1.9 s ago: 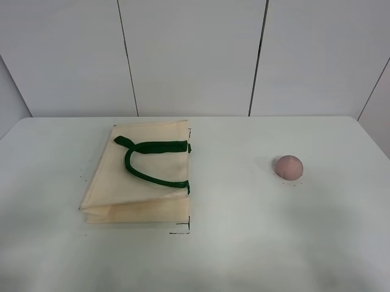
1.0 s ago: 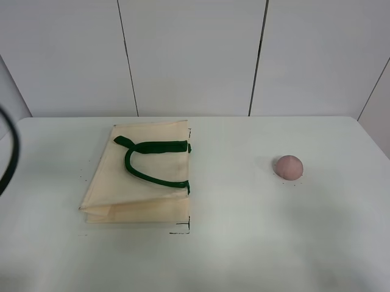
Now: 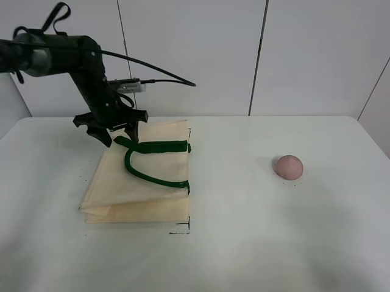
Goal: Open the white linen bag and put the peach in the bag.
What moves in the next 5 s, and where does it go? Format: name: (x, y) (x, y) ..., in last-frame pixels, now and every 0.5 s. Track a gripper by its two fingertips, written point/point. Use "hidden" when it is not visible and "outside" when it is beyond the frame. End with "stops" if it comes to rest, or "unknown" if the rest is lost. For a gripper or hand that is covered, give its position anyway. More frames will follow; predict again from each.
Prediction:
cream linen bag with green handles: (141, 173) (141, 173) (140, 173) (139, 173) (137, 171) (135, 165) (133, 160) stops
left gripper: (109, 147)/(136, 143) (114, 161)/(139, 160) (119, 171)/(140, 170) (129, 163)/(133, 163) (120, 113)/(125, 113) (112, 88)/(118, 88) (103, 62)/(110, 64) (99, 52)/(107, 54) stops
right gripper: outside outside outside outside outside outside (328, 156)/(381, 153) (302, 152)/(345, 149) (286, 160)/(322, 157) (279, 169)/(313, 164) (283, 171)/(301, 164)

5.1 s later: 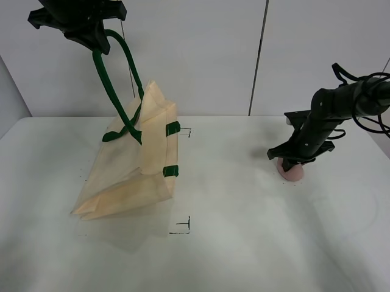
pink peach: (290, 169) (241, 145) (191, 122) (162, 130) (153, 131) (147, 140) (140, 153) (136, 161) stops
left gripper: (99, 52)/(107, 54) (96, 48)/(104, 50) (93, 44)/(101, 45) stops
right gripper: (285, 171)/(299, 164) (236, 147)/(249, 140) (188, 123)/(198, 115) (157, 131)/(167, 122) (141, 136)/(156, 125) (175, 132)/(198, 124) (224, 128)/(254, 123) (269, 139)/(302, 136) (308, 176)/(335, 174) (347, 214)/(368, 212) (373, 240)/(389, 237)

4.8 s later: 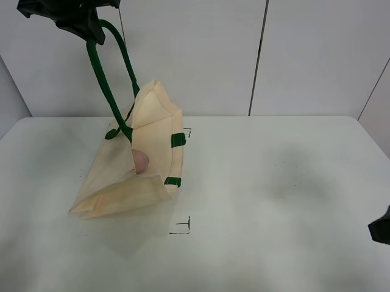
cream linen bag with green handles: (134, 157) (134, 157) (134, 157) (135, 164) (136, 170) stops
left gripper: (94, 43)/(102, 44) (94, 43)/(102, 44) (94, 43)/(102, 44) (105, 78)/(112, 80) (111, 117)/(129, 119) (89, 133)/(115, 134) (52, 145)/(81, 145) (16, 157)/(48, 156) (0, 215)/(0, 212) outside outside

